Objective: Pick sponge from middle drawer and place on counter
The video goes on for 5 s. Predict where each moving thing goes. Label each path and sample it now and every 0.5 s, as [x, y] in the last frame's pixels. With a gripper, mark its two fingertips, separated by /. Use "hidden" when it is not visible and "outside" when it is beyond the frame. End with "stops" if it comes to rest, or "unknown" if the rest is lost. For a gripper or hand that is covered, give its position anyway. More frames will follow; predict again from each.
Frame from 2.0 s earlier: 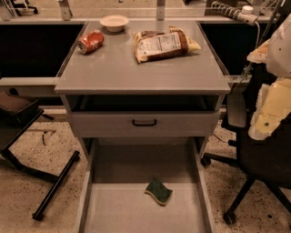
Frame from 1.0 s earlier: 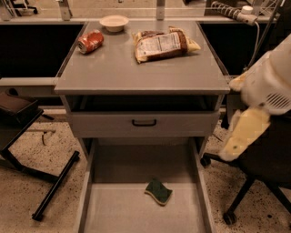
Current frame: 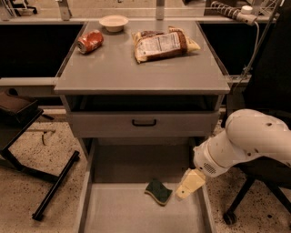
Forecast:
white robot gripper with yellow fingers: [178, 198]/[193, 150] [175, 200]/[192, 153] [168, 206]/[188, 162] [156, 200]/[178, 162] [152, 198]/[175, 162] [150, 200]/[172, 165] [145, 201]/[165, 168] [142, 208]/[160, 175] [144, 207]/[163, 175] [146, 205]/[166, 176] [147, 208]/[167, 178]

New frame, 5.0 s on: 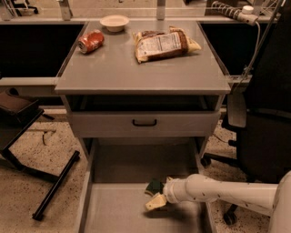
green and yellow sponge: [159, 192] [159, 191] [159, 191] [160, 189] [159, 181] [159, 168] [160, 152] [168, 152] [181, 148] [185, 119] [189, 110]
white robot gripper with yellow fingers: [147, 208]/[167, 178] [147, 206]/[167, 178] [149, 200]/[167, 178] [153, 194]/[165, 180] [153, 186]/[164, 172] [153, 172]/[164, 159] [156, 156]/[165, 143] [162, 157]/[173, 143] [174, 153]/[186, 138] [177, 124]/[190, 107] [180, 115]/[194, 98]

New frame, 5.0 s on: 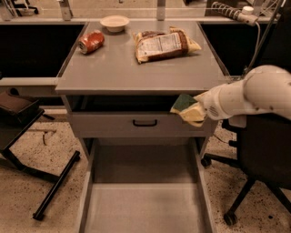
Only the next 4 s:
green and yellow sponge: [189, 110] [188, 92] [187, 74] [176, 69] [165, 65] [160, 66] stops
white robot gripper with yellow fingers: [180, 115]/[194, 98] [179, 97]/[193, 79] [178, 80]/[191, 61] [168, 76]/[180, 57] [158, 71]/[169, 53] [154, 73]/[164, 55] [153, 73]/[163, 55] [153, 73]/[163, 55] [152, 76]/[161, 56]

